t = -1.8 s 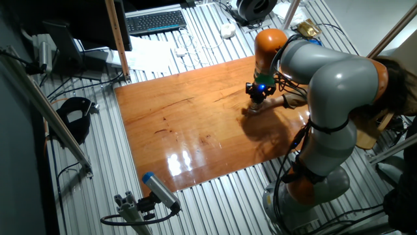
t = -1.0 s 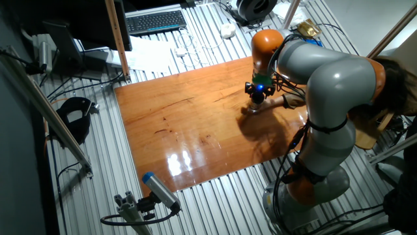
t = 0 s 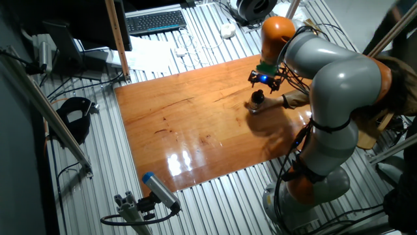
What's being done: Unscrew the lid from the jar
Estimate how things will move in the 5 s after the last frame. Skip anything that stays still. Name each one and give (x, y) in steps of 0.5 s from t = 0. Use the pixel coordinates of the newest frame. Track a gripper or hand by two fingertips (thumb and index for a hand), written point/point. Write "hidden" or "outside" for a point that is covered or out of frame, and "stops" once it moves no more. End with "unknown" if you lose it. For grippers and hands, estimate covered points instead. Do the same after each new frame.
gripper: (253, 86)/(269, 92) (252, 85)/(267, 93) (251, 87)/(264, 97) (253, 90)/(262, 99) (253, 90)/(261, 99) (253, 90)/(260, 99) (253, 91)/(260, 99) stops

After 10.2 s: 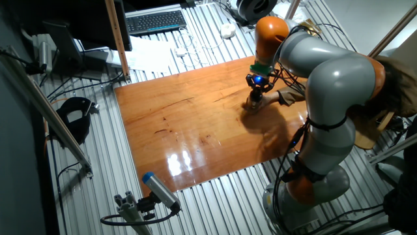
gripper: (253, 91)/(258, 93) (253, 91)/(258, 94) (252, 91)/(258, 94) (250, 89)/(260, 95) (248, 86)/(262, 96) (251, 86)/(262, 95) (253, 86)/(264, 98) (250, 90)/(261, 102) stops

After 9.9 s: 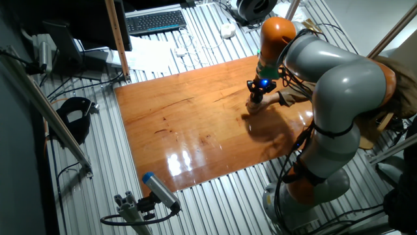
black jar lid: (257, 97) (259, 98) (265, 98) (285, 97) hidden hidden hidden hidden (275, 98) (261, 98) (256, 97)
small glass jar: (254, 104) (256, 105) (262, 105) (281, 104) hidden hidden hidden hidden (272, 106) (259, 105) (253, 105)
human hand: (252, 99)/(246, 103) (254, 99)/(246, 105) (260, 99)/(251, 107) (281, 98)/(274, 107) outside outside outside outside (272, 99)/(264, 105) (258, 99)/(251, 102) (252, 99)/(245, 101)
gripper: (254, 95)/(259, 95) (250, 94)/(256, 95) (249, 94)/(251, 95) (250, 95)/(252, 95) (247, 95)/(253, 95) (242, 95)/(247, 95) (241, 96)/(247, 96) (241, 96)/(247, 96) (238, 95)/(244, 96) (236, 92)/(247, 93) (242, 86)/(259, 88)

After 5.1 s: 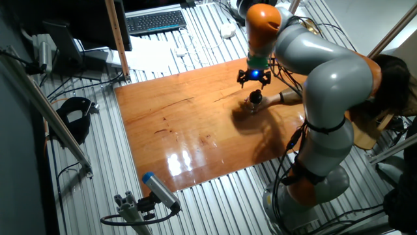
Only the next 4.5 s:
gripper: (243, 86)/(260, 88) (245, 89)/(262, 89) (246, 91)/(264, 91) (247, 93)/(264, 93) (246, 94)/(263, 96) (248, 93)/(262, 98) (248, 94)/(261, 98) (249, 94)/(260, 98) (248, 95)/(260, 96) (247, 95)/(259, 94)

